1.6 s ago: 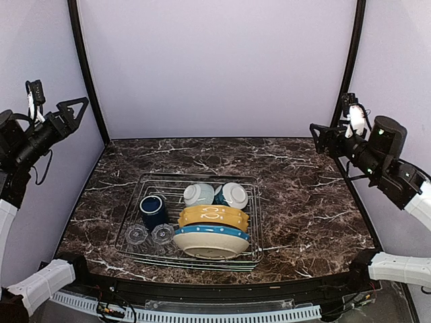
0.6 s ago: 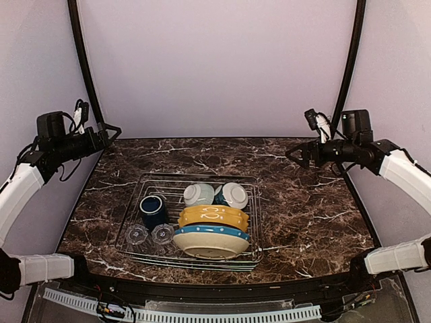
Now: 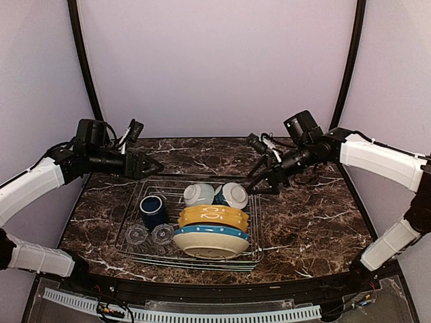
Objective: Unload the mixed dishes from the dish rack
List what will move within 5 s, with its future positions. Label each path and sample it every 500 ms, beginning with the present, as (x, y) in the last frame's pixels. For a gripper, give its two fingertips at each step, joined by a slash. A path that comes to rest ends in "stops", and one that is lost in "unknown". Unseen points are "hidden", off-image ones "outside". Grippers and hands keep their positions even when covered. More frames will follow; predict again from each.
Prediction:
yellow dotted plate: (214, 219) (214, 219) (214, 219) (213, 218) (214, 217) (215, 209) (215, 206) (215, 204) (215, 201) (215, 198) (216, 189)
robot's left gripper: (150, 165)/(163, 167) (190, 193)/(197, 201) (199, 194)/(207, 203) (198, 194)/(206, 202) (198, 198)/(206, 207) (199, 193)/(207, 201) (197, 190)/(206, 198) (163, 160)/(177, 168) (153, 131)/(169, 135) (141, 137)/(159, 141) (137, 136)/(155, 140)
robot's right gripper: (247, 192)/(248, 179) (234, 209)/(233, 200) (230, 216)/(229, 207) (228, 211)/(227, 200) (230, 206)/(230, 191) (229, 211)/(229, 198) (223, 209)/(223, 202) (218, 210)/(218, 206) (220, 207)/(219, 204) (220, 197)/(220, 194) (220, 184)/(221, 182)

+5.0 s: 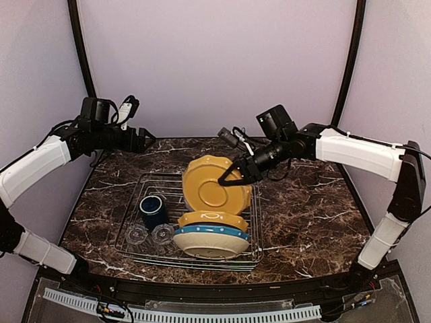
yellow dotted plate: (217, 186) (256, 168) (295, 149) (310, 152) (310, 153) (310, 156) (308, 160) stops
robot's right gripper: (220, 181)/(221, 179) (229, 141)/(232, 141) (289, 125)/(295, 123) (301, 150)/(306, 148) (300, 152)/(304, 150) (298, 155)/(305, 149) (289, 163)/(304, 152) (282, 149)/(303, 143) (267, 160)/(283, 155) (234, 188)/(236, 168) (224, 216)/(224, 199)

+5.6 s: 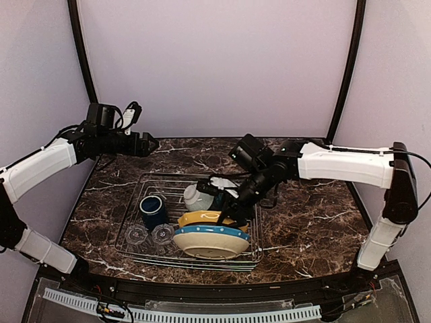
yellow dotted plate: (213, 224) (212, 222) (213, 221) (216, 220) (220, 214) (217, 208) (214, 199) (221, 176) (235, 149) (274, 149) (309, 158)
robot's right gripper: (217, 231)/(217, 219) (215, 228)/(215, 222) (213, 225)/(213, 220) (220, 223)/(220, 217) (221, 215)/(222, 209) (219, 202)/(219, 199) (217, 189)/(218, 188) (217, 172)/(218, 171) (241, 140)/(243, 139) (286, 139)/(291, 139) (303, 152)/(308, 151)

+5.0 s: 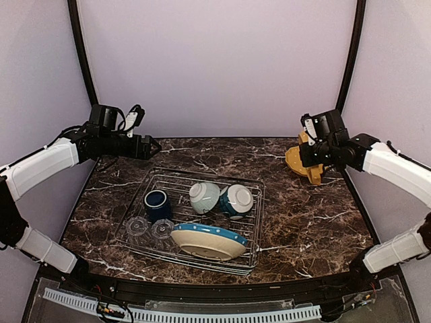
robot's right gripper: (303, 152)/(308, 150) (307, 145)/(312, 144) (301, 150)/(305, 148) (301, 148)/(305, 146) (295, 156)/(302, 152) (290, 160)/(304, 152) (287, 151)/(306, 143) (285, 156)/(304, 152) (282, 148)/(294, 146) (286, 158)/(293, 156) (287, 157)/(299, 155)

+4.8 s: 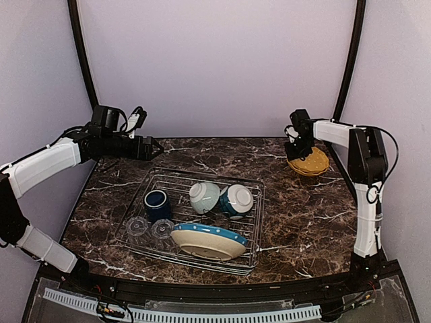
blue dotted plate: (209, 238) (209, 238) (209, 238) (209, 238) (210, 236) (211, 232) (212, 229) (213, 224) (219, 207) (240, 164) (288, 139)
robot's right gripper: (289, 158)/(297, 156) (277, 154)/(297, 149) (237, 197)/(241, 182) (221, 223)/(221, 208) (215, 240)/(217, 226) (214, 232)/(218, 220) (214, 234)/(215, 229) (214, 232)/(216, 227) (219, 218)/(220, 213) (236, 170)/(238, 166) (290, 141)/(295, 139)

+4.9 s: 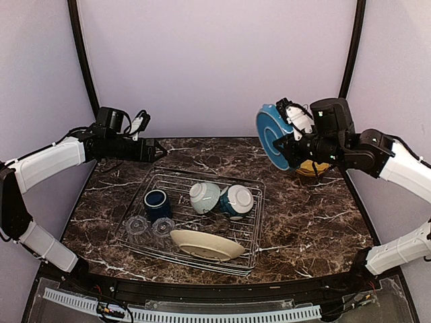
blue dotted plate: (277, 137) (313, 144) (310, 147) (309, 150) (311, 151) (310, 154) stops
robot's right gripper: (274, 143)/(280, 140) (308, 141)/(313, 139) (302, 147)/(306, 145) (303, 149)/(307, 146) (306, 149)/(311, 146) (296, 160)/(311, 153) (293, 156)/(314, 148) (270, 159)/(287, 155) (236, 200)/(238, 185) (216, 249)/(216, 230) (209, 261)/(212, 250)

